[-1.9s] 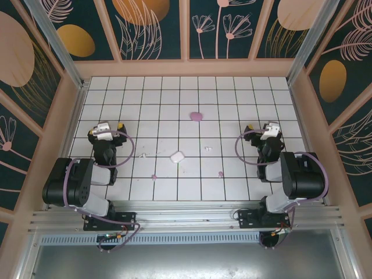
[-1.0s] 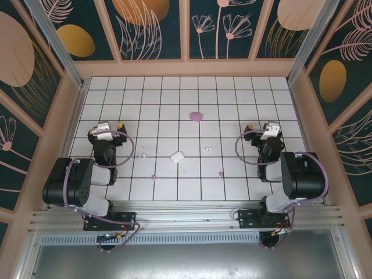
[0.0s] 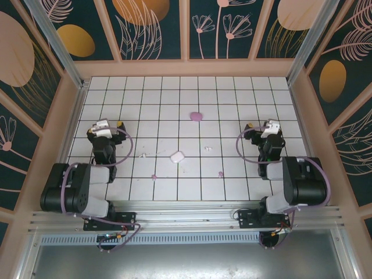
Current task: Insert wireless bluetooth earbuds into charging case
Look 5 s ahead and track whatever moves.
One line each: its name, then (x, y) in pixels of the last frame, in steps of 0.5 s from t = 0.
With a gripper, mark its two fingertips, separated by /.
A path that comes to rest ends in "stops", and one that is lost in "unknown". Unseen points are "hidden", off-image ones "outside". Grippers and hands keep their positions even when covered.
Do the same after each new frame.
white charging case: (177, 157) (177, 157) (177, 157) (177, 157) hidden hidden hidden hidden hidden hidden (176, 103)
robot's left gripper: (97, 126)/(117, 122) (100, 107)/(118, 101) (133, 130)/(149, 126) (133, 134)/(150, 130) (133, 135)/(150, 132) (136, 132)/(152, 130) (150, 123)/(164, 129) (172, 118)/(182, 128) (179, 114)/(184, 120) (183, 114)/(185, 115) (174, 106)/(175, 107)
robot's right gripper: (252, 123)/(272, 125) (217, 114)/(237, 113) (168, 152)/(185, 145) (165, 159)/(182, 149) (167, 160)/(179, 152) (170, 155)/(180, 151) (168, 117)/(180, 119) (175, 108)/(186, 111) (175, 111)/(185, 114) (174, 108)/(187, 112) (192, 99)/(203, 101)

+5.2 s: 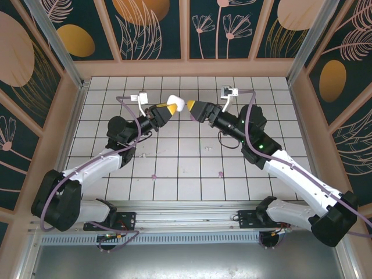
white charging case: (176, 103) (174, 101) (173, 102) (173, 104) (176, 109) (183, 117) (183, 117) (183, 118) (182, 118) (178, 121) (176, 123)
robot's left gripper: (175, 104)/(175, 105) (173, 102)/(173, 103) (174, 104)/(173, 104) (173, 105)/(175, 108) (171, 107)/(178, 114) (170, 110)/(174, 119) (174, 114)/(175, 122) (181, 118)/(181, 124) (180, 120)/(180, 121) (176, 123)/(177, 125) (174, 127)/(175, 129)
robot's right gripper: (189, 102)/(198, 101) (181, 105)/(186, 103) (176, 105)/(178, 104) (176, 107)/(177, 106) (178, 113)/(180, 111) (188, 118)/(189, 116) (189, 120)/(189, 117) (187, 120)/(188, 117) (185, 121)/(186, 118) (182, 121)/(184, 114) (181, 115)/(185, 108)

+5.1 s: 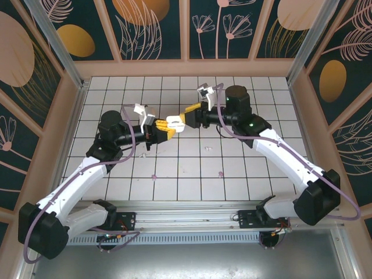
white charging case: (176, 124) (174, 123) (172, 123) (171, 127) (170, 129) stops
robot's left gripper: (174, 127)/(175, 129) (174, 127)/(175, 129) (170, 125)/(171, 127) (169, 131)/(170, 132) (168, 133)/(169, 134) stops
robot's right gripper: (180, 114)/(185, 108) (183, 115)/(190, 110) (199, 111)/(206, 109) (207, 128)/(210, 128) (209, 138)/(210, 138) (210, 146)/(210, 146) (208, 152)/(208, 152) (204, 147)/(212, 148) (202, 146)/(208, 147) (201, 148)/(207, 149) (202, 149)/(205, 149)

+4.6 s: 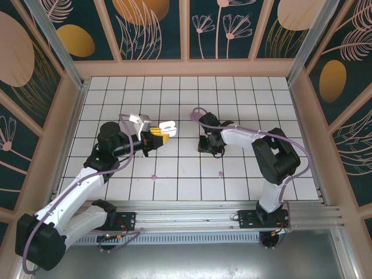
robot's right gripper: (200, 149)/(206, 149) (202, 149)/(205, 149) (201, 141)/(204, 141) (195, 124)/(197, 123) (183, 117)/(186, 115) (175, 121)/(178, 119) (174, 123)/(176, 122) (173, 125)/(176, 123) (172, 126)/(175, 124) (167, 129)/(172, 124) (164, 130)/(172, 123)

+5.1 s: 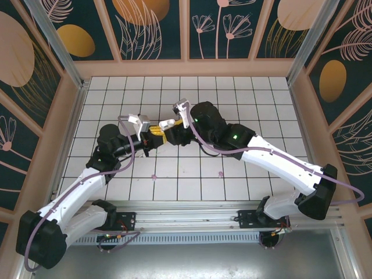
white charging case: (168, 127) (167, 126) (167, 126) (168, 128) (169, 131) (170, 132) (164, 128) (151, 124) (136, 127) (134, 129) (134, 129)
white earbud: hidden hidden hidden hidden (174, 134) (174, 134) (169, 129) (156, 125) (141, 127) (138, 129) (138, 129)
robot's left gripper: (167, 131)/(168, 132) (166, 130)/(167, 131) (166, 130)/(167, 131) (167, 131)/(168, 133) (169, 134)/(169, 136) (169, 136)/(170, 138) (167, 132)/(167, 134) (151, 127)/(152, 129) (134, 131)/(136, 132) (133, 134)/(134, 136) (133, 134)/(135, 136)
robot's right gripper: (164, 129)/(173, 122) (167, 123)/(176, 118) (169, 121)/(176, 118) (170, 125)/(174, 123) (173, 128)/(174, 126) (173, 134)/(176, 129) (190, 116)/(198, 109) (184, 115)/(192, 114) (147, 134)/(152, 134) (140, 151)/(145, 150) (139, 152)/(144, 151)

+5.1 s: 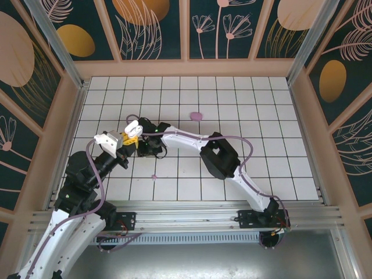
white charging case: (134, 129) (134, 129) (141, 131) (153, 131) (158, 133) (161, 131) (164, 130) (165, 129) (167, 129) (168, 131) (169, 133)
white earbud: (138, 129) (138, 129) (146, 131) (158, 132) (162, 133) (165, 132) (168, 131) (169, 130) (171, 129) hidden hidden
robot's left gripper: (133, 134)/(135, 136) (133, 134)/(135, 136) (140, 136)/(142, 138) (153, 135)/(154, 137) (156, 136)/(157, 138) (159, 135)/(161, 136) (162, 133)/(163, 135) (164, 133)/(165, 135) (166, 133)/(167, 134) (167, 135)/(168, 137) (169, 137)/(170, 139)
robot's right gripper: (139, 153)/(144, 152) (142, 153)/(144, 153) (167, 147)/(168, 147) (185, 146)/(186, 146) (186, 142)/(187, 142) (186, 134)/(187, 134) (181, 127)/(182, 127) (178, 124)/(179, 123) (177, 123)/(178, 122) (180, 118)/(181, 118) (170, 126)/(171, 125)

